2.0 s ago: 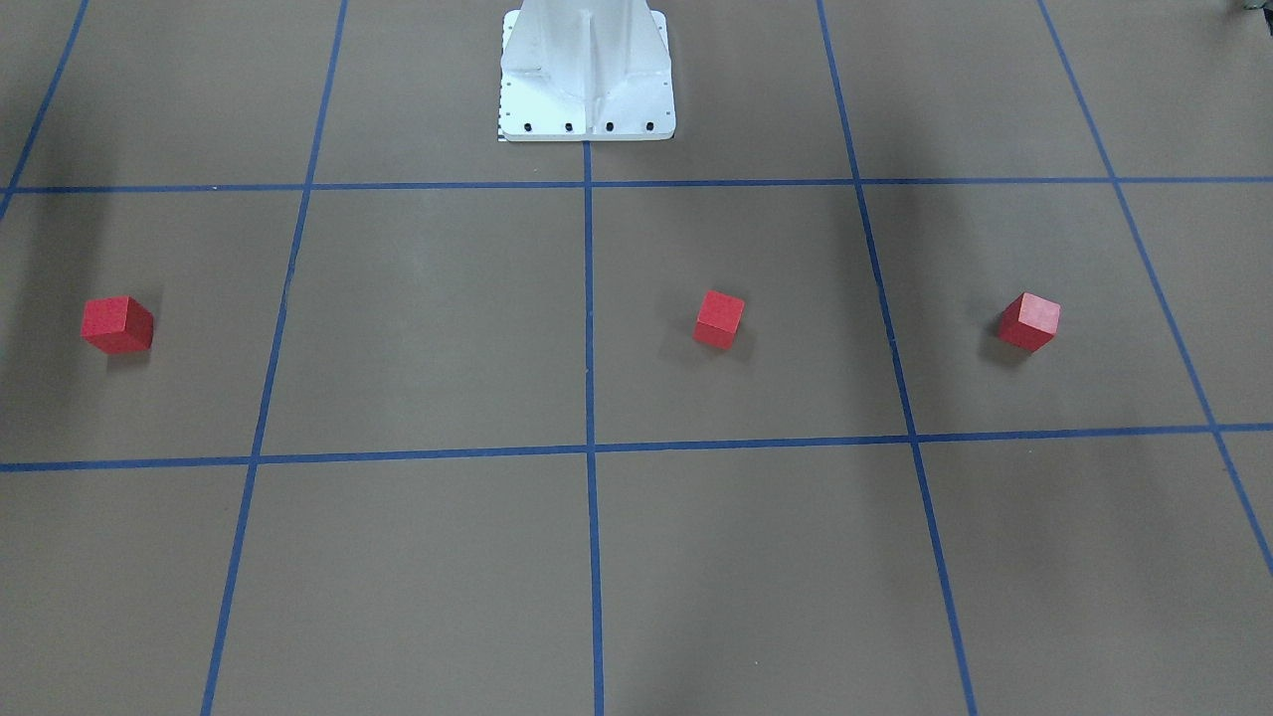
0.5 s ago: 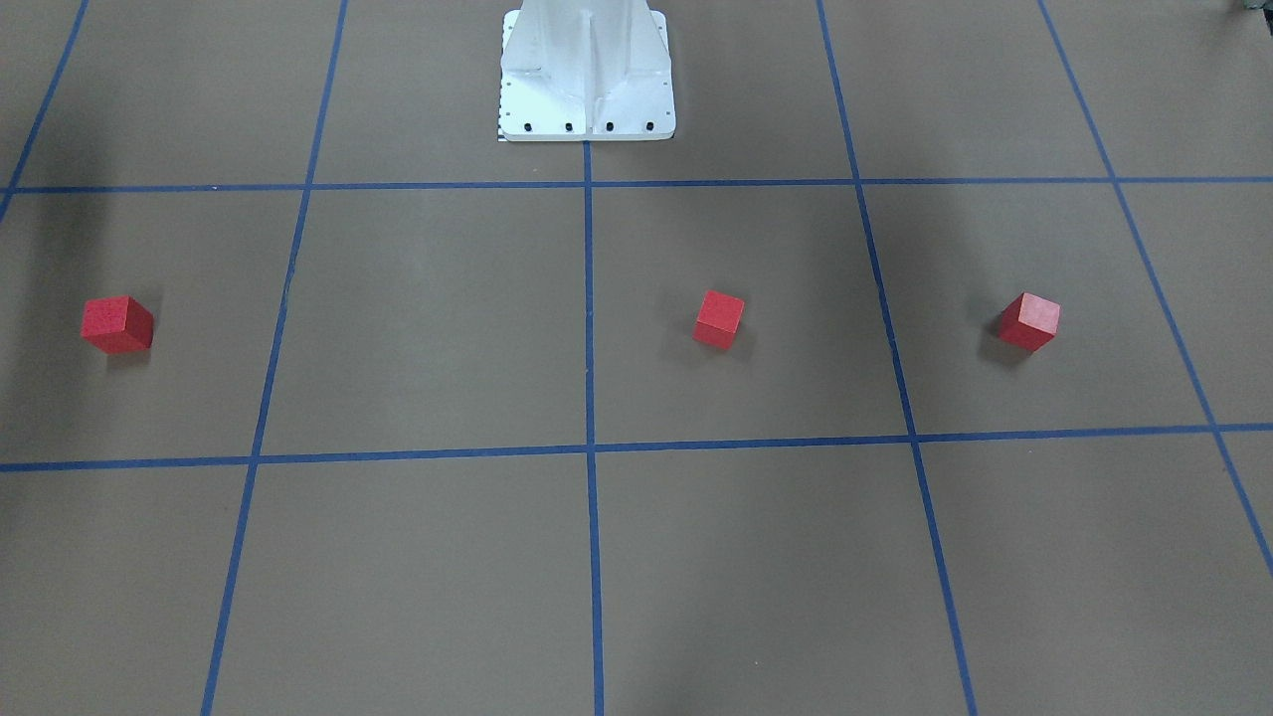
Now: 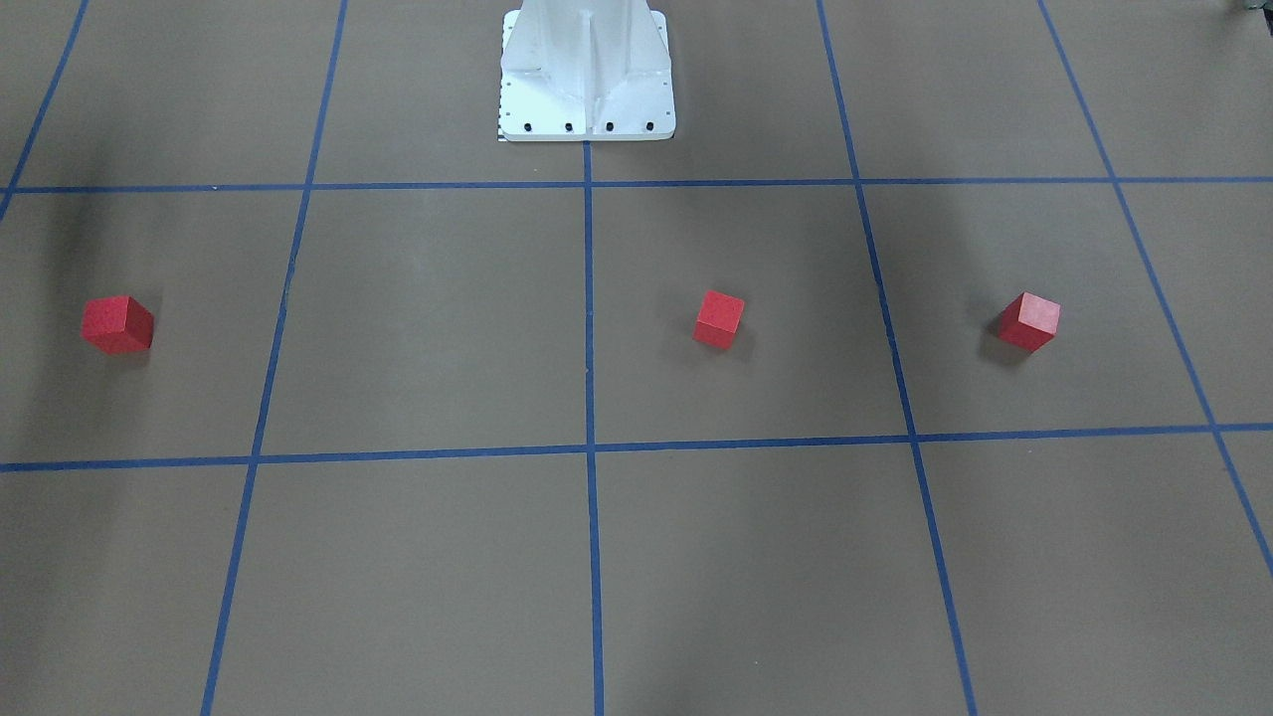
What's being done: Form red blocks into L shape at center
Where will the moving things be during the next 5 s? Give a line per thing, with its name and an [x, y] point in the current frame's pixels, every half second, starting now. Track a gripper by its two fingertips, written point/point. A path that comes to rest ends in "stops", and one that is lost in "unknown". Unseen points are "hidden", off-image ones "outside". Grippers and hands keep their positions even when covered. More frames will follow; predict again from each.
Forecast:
red block: [117, 326] [117, 326] [117, 326] [117, 326] [117, 326] [117, 326] [117, 326] [163, 331] [223, 337] [338, 325] [461, 311]
robot's left gripper: outside outside/[1271, 275] outside/[1262, 279] stops
robot's right gripper: outside [37, 308]/outside [120, 326]/[39, 340] [115, 318]/[38, 331] [132, 315]/[56, 329] [146, 322]/[71, 336] [153, 333]/[79, 347] [149, 337]/[106, 346] [241, 347]/[195, 356] [446, 320]/[401, 325] [593, 316]/[550, 316]

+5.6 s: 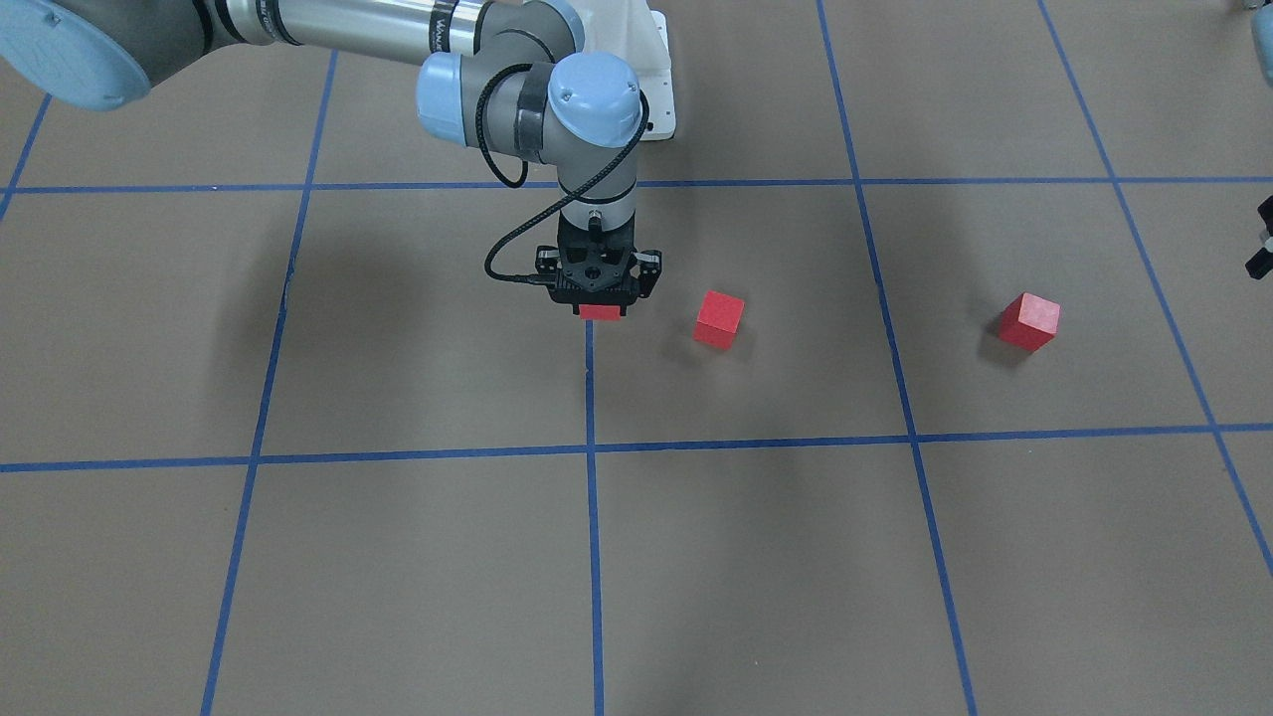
robot's left gripper: outside/[1258, 275] outside/[1258, 274] outside/[1257, 274] outside/[1257, 274] outside/[1257, 275] outside/[1245, 273] [1116, 325]/[1034, 283] [886, 336]/[814, 299] [813, 347]/[745, 319] [779, 334]/[713, 306] [754, 319]/[690, 294]
robot's right gripper: [618, 301]/[578, 301] [614, 296]/[575, 295] [611, 294]/[573, 294] [611, 297]/[572, 297] [630, 293]/[563, 294] [578, 330]/[497, 333] [373, 409]/[274, 422] [154, 415]/[46, 439] [90, 410]/outside stops

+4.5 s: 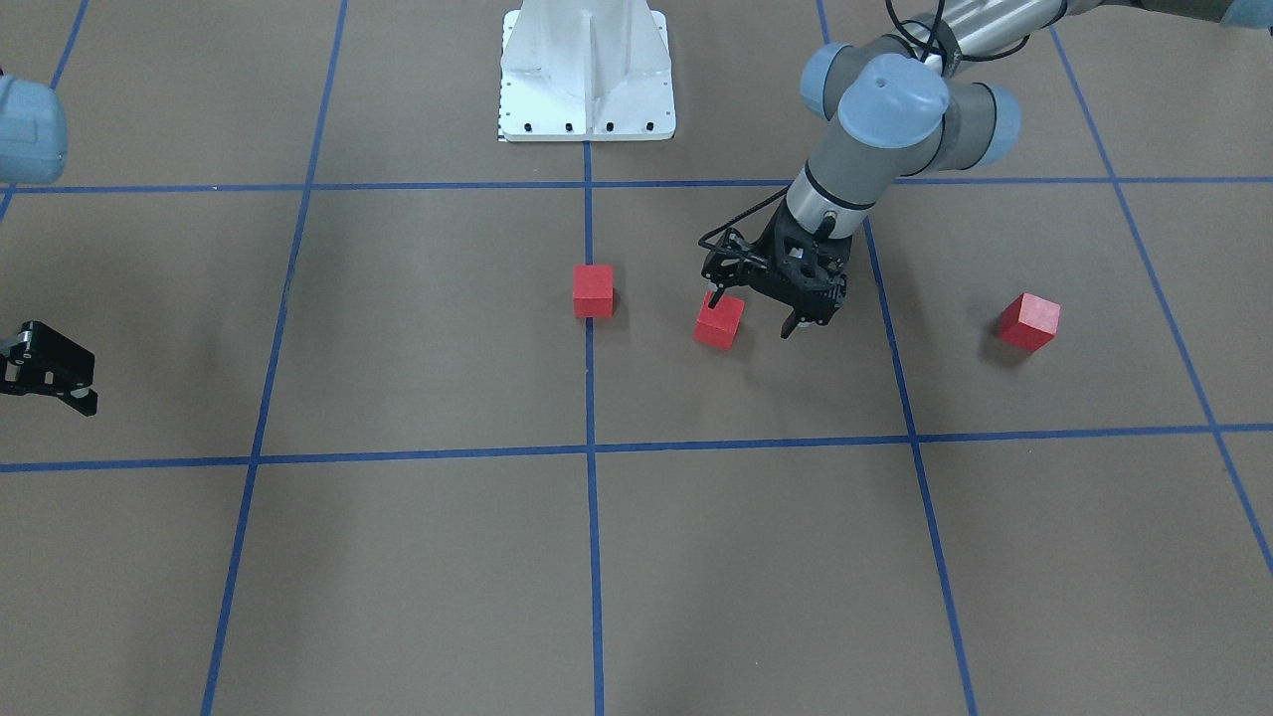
red block: [718, 320] [718, 320] [718, 320] [718, 320] [718, 320] [718, 320] [718, 320] [708, 301] [698, 282] [686, 265] [643, 281]
robot's left gripper: [781, 335]/[715, 307] [755, 319]/[691, 294] [756, 319]/[691, 299] [755, 321]/[690, 302] [743, 331]/[680, 313] [744, 333]/[686, 317] [743, 333]/[689, 318] [742, 335]/[692, 321] [727, 319]/[689, 308] [705, 271]/[663, 264] [660, 273]/[616, 271]

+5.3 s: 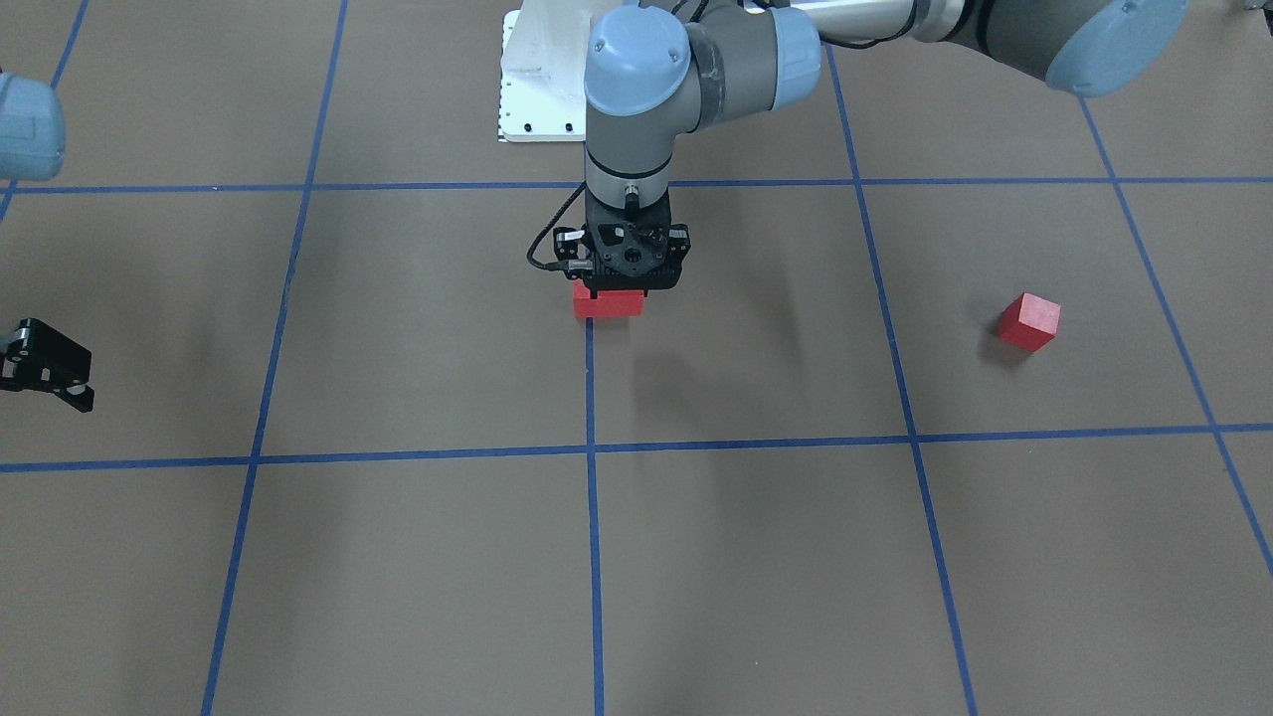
red block: [619, 290] [606, 305] [598, 314] [594, 314] stops
robot's left gripper: [640, 293]/[596, 294] [629, 314]/[586, 317] [616, 317]/[573, 319] [612, 317]/[570, 316] [612, 328]/[571, 327] stops

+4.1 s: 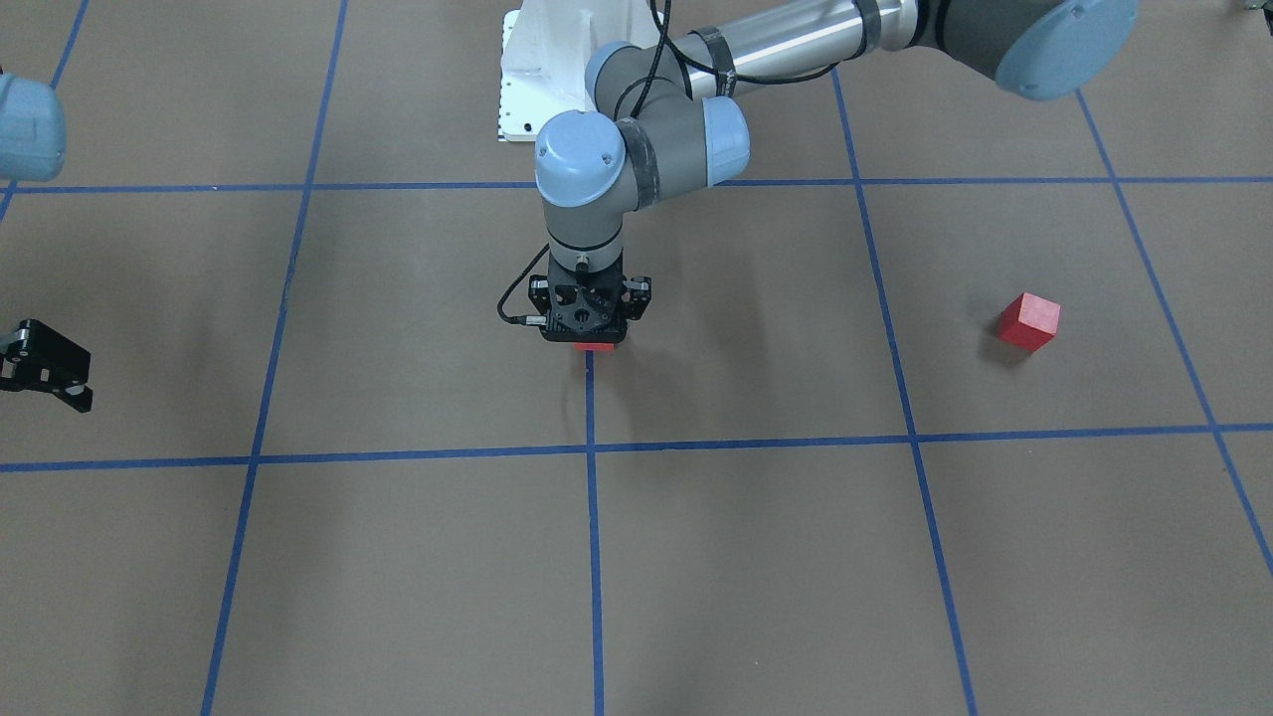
robot's left gripper: [613, 332]/[573, 331] [611, 330]/[572, 328] [611, 330]/[572, 329] [612, 330]/[573, 329] [612, 333]/[573, 331] [612, 333]/[573, 331] [611, 332]/[572, 330] [613, 331]/[569, 328] [623, 328]/[557, 323] [617, 315]/[547, 309] [683, 307]/[607, 299]

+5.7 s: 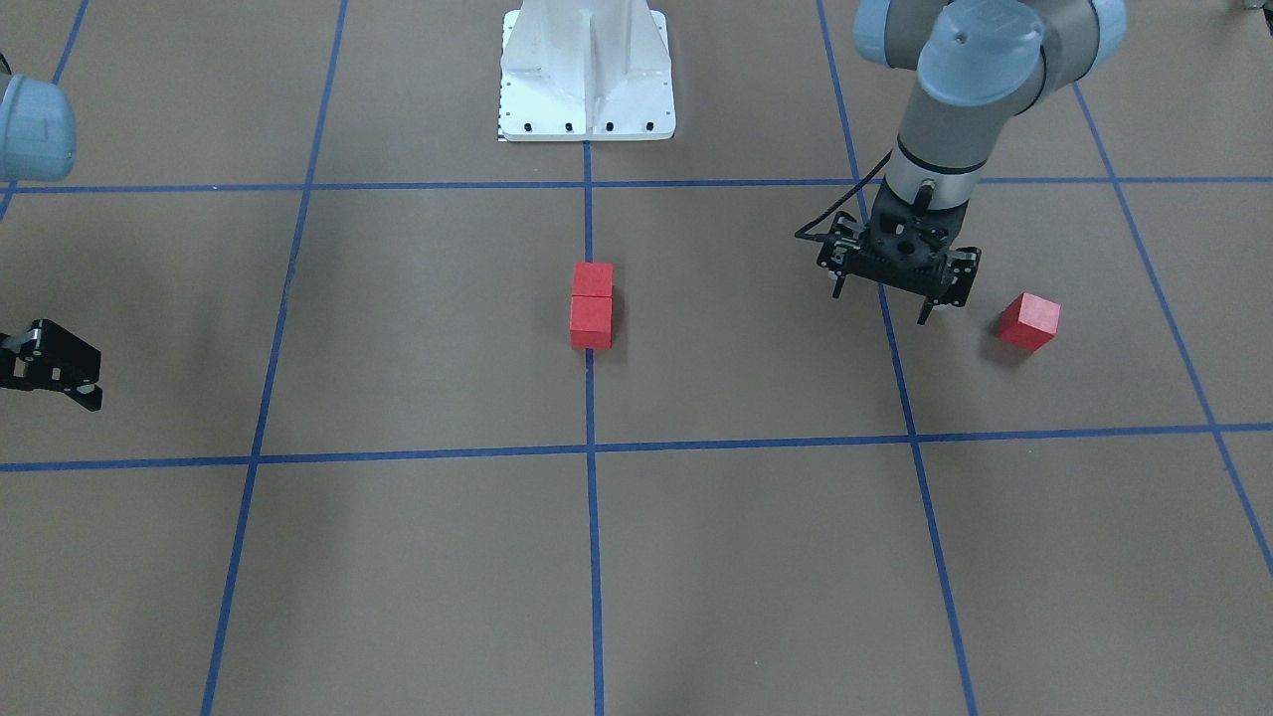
red block: [1028, 322] [1028, 322] [1028, 322] [1028, 322] [1028, 322] [1028, 322] [1028, 322] [1027, 322] [1025, 322] [1003, 337] [979, 353]
robot's left gripper: [916, 321]/[839, 297] [973, 313]/[899, 283] [1061, 319]/[991, 292] [1086, 333]/[1018, 312] [1082, 335]/[1015, 317] [1066, 338]/[1001, 316] [1051, 334]/[987, 311] [1054, 336]/[991, 314] [1044, 336]/[996, 320] [1021, 348]/[984, 330] [979, 382]/[945, 352]

